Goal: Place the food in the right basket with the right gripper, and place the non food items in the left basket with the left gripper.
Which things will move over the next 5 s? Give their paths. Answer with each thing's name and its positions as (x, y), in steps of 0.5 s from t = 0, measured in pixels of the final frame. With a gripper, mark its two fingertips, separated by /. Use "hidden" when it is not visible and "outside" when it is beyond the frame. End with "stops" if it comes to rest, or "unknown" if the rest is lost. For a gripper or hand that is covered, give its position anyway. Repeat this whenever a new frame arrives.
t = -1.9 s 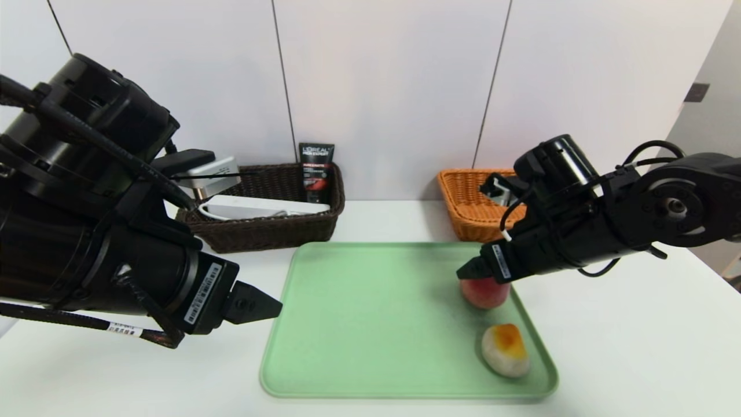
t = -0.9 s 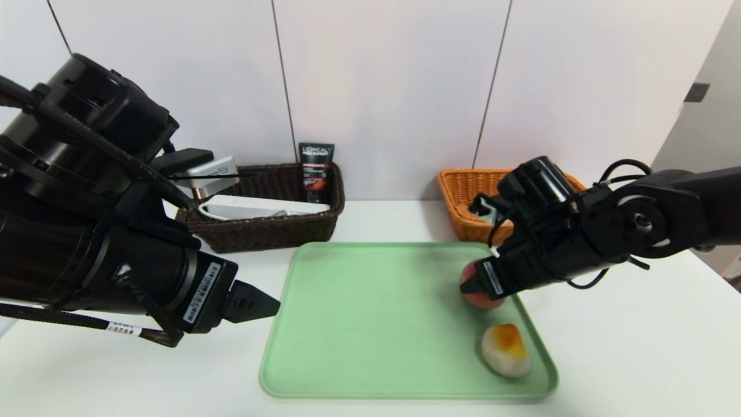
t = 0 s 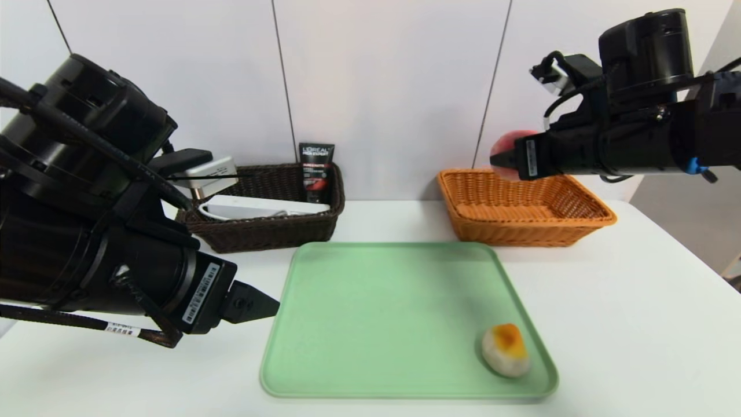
red peach: (514, 155) (517, 158) (509, 185) (506, 198) stops
robot's right gripper: (501, 161)/(536, 152) (505, 162)/(537, 156) (498, 187)/(527, 181) (492, 192)/(531, 185) (497, 177)/(542, 171) (523, 190)/(580, 182) (525, 290)/(578, 264) (525, 360)/(571, 324) (497, 357)/(543, 324) (498, 358)/(519, 343) (507, 344)/(508, 343)

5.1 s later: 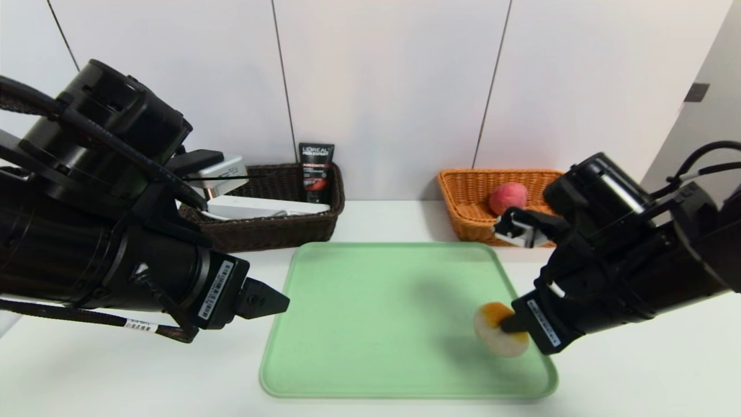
white bun with yellow top: (501, 329) (510, 201) (506, 163) (476, 193) (469, 206) stops
robot's left gripper: (218, 276)/(284, 300) (217, 275)/(283, 299) (220, 269)/(286, 293) (225, 267)/(290, 290) (229, 269)/(294, 291) (207, 257)/(276, 278) (121, 247)/(201, 266) outside/(84, 325) outside outside outside
robot's right gripper: (508, 328)/(509, 327) (522, 199)/(524, 198) (515, 163)/(516, 162) (481, 191)/(484, 190) (468, 208)/(494, 201) (481, 183)/(520, 178) (557, 193)/(610, 183) (721, 263)/outside outside outside outside

